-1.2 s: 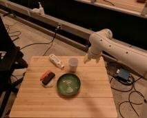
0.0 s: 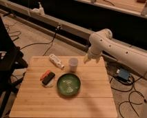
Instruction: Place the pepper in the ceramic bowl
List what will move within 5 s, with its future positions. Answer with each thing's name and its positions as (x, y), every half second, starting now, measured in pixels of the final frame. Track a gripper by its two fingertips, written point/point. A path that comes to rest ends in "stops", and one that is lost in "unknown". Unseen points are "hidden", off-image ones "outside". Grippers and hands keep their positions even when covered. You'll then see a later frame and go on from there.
robot's right gripper: (86, 63)/(99, 62) (86, 63)/(99, 62) (86, 63)/(99, 62) (78, 58)/(90, 58) (66, 56)/(78, 55) (51, 60)/(63, 58) (47, 64)/(59, 60) (48, 64)/(60, 61) (42, 68)/(53, 64) (40, 70)/(51, 67) (42, 72)/(52, 69)

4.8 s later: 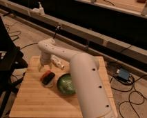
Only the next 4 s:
red pepper: (45, 75) (45, 75) (45, 75) (45, 75) (44, 75) (43, 75) (42, 73) (45, 68) (58, 72)
robot's right gripper: (41, 71)/(52, 69) (41, 72)/(52, 69) (43, 73)/(53, 71) (43, 74)/(53, 72) (44, 75)/(50, 74) (45, 74)/(46, 73) (42, 68)/(43, 68) (46, 62)/(47, 62) (61, 67)/(61, 67)

